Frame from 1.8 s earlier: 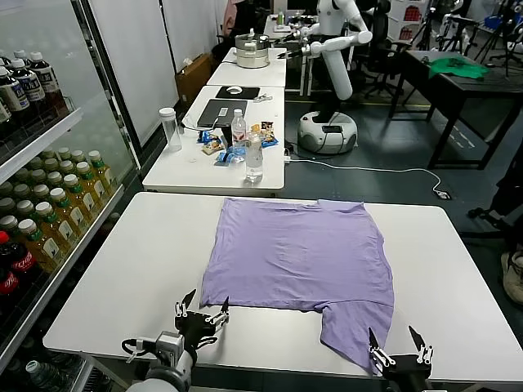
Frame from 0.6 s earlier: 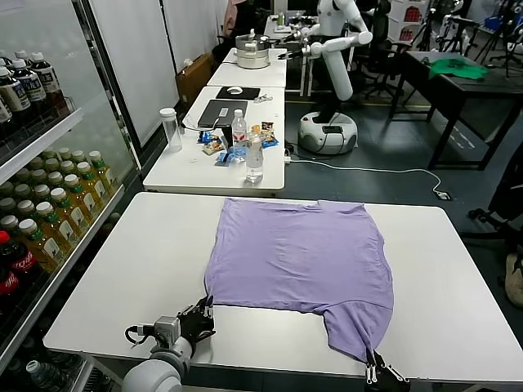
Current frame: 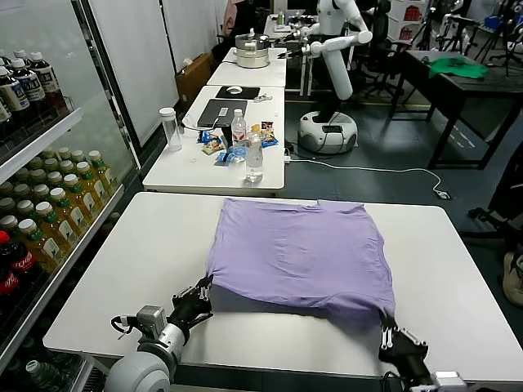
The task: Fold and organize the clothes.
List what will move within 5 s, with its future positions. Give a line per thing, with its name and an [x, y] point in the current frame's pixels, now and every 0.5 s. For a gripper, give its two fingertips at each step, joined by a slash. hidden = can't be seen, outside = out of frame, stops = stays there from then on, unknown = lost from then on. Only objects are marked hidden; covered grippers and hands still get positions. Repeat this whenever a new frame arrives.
purple T-shirt: [303, 256] [304, 248] [305, 239] [304, 238] [304, 239] [304, 239] [304, 239] [305, 241] [307, 250] [310, 266] [313, 284]
robot's left gripper: [210, 262]/[212, 262] [216, 240]/[218, 240] [221, 227]/[224, 227] [213, 226]/[232, 226] [212, 234]/[241, 235] [214, 240]/[238, 243] [224, 244]/[230, 245] [222, 247]/[223, 247] [217, 255]/[219, 255] [213, 273]/[215, 273] [208, 293]/[210, 293]
robot's right gripper: [386, 290]/[383, 290] [393, 245]/[390, 246] [398, 223]/[395, 223] [398, 221]/[380, 224] [416, 237]/[381, 240] [405, 269]/[375, 269] [391, 270]/[381, 270] [391, 269]/[388, 269] [399, 276]/[397, 276] [407, 299]/[405, 300] [424, 328]/[421, 329]

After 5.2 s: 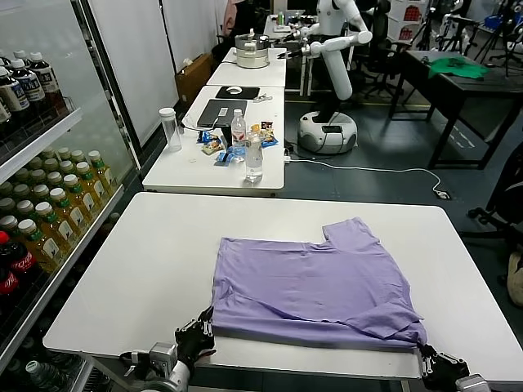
purple T-shirt: [315, 290] [315, 292] [315, 292] [315, 292] [315, 292] [315, 292] [315, 292] [315, 291] [315, 298] [315, 307] [313, 310]
robot's left gripper: [208, 298]/[210, 299] [194, 282]/[214, 285] [199, 248]/[230, 251] [209, 228]/[237, 231] [207, 229]/[233, 231] [220, 232]/[229, 233] [221, 228]/[223, 228] [216, 231]/[218, 231] [216, 249]/[218, 249] [216, 265]/[219, 266] [204, 263]/[225, 267]
robot's right gripper: [426, 329]/[419, 332] [437, 285]/[404, 295] [417, 233]/[383, 238] [386, 208]/[358, 211] [367, 209]/[344, 212] [356, 217]/[349, 218] [359, 211]/[357, 211] [378, 207]/[376, 207] [396, 232]/[393, 232] [402, 255]/[398, 255] [410, 262]/[384, 266]

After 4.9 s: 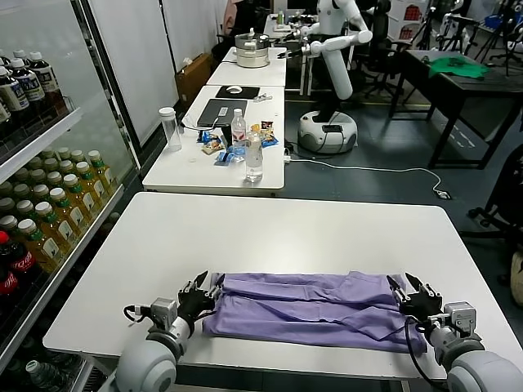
purple T-shirt: [314, 310] [309, 310] [304, 309] [262, 301] [241, 294] [251, 291] [255, 293] stops
robot's left gripper: [205, 262]/[223, 266] [202, 273]/[234, 274] [206, 284]/[221, 283] [175, 270]/[178, 270] [140, 231]/[143, 231] [214, 232]/[216, 230] [266, 246]/[270, 244] [262, 251]/[282, 246] [205, 259]/[236, 257] [193, 268]/[223, 269] [208, 270]/[219, 269]
robot's right gripper: [409, 261]/[386, 264] [413, 266]/[376, 272] [412, 266]/[376, 271] [413, 264]/[377, 269] [414, 265]/[377, 270] [418, 265]/[381, 270] [419, 263]/[383, 268] [416, 263]/[380, 268] stops

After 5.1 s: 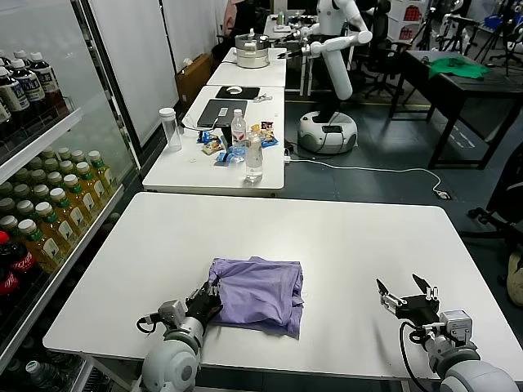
purple T-shirt: [254, 294] [221, 279] [170, 258] [160, 250] [205, 267] [226, 278] [226, 278] [227, 277] [230, 276] [245, 269] [277, 256]
robot's left gripper: [211, 270]/[218, 268] [199, 253]/[200, 252] [138, 209]/[139, 208] [175, 219]/[177, 218] [245, 250]/[248, 250] [271, 250]/[294, 253] [202, 235]/[238, 238] [157, 242]/[195, 241] [147, 246]/[186, 245] [144, 250]/[182, 248] [147, 253]/[185, 251]
robot's right gripper: [414, 262]/[378, 267] [414, 262]/[377, 267] [410, 259]/[374, 263] [407, 257]/[371, 261] [407, 255]/[371, 260] [401, 250]/[365, 255] [357, 250]/[324, 253] [297, 263]/[267, 264] [278, 261]/[261, 260] [275, 254]/[273, 254] [314, 223]/[311, 224]

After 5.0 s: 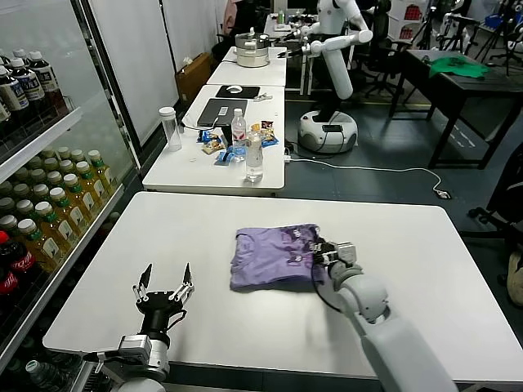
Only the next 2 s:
purple T-shirt: [277, 256] [303, 253] stops
robot's left gripper: [147, 253]/[185, 251] [152, 253]/[190, 252] [162, 252]/[200, 252] [179, 253]/[216, 255] [186, 256]/[223, 259]
robot's right gripper: [314, 223]/[311, 224] [352, 215]/[341, 219] [396, 210]/[363, 216] [410, 240]/[372, 246] [419, 248]/[378, 253]

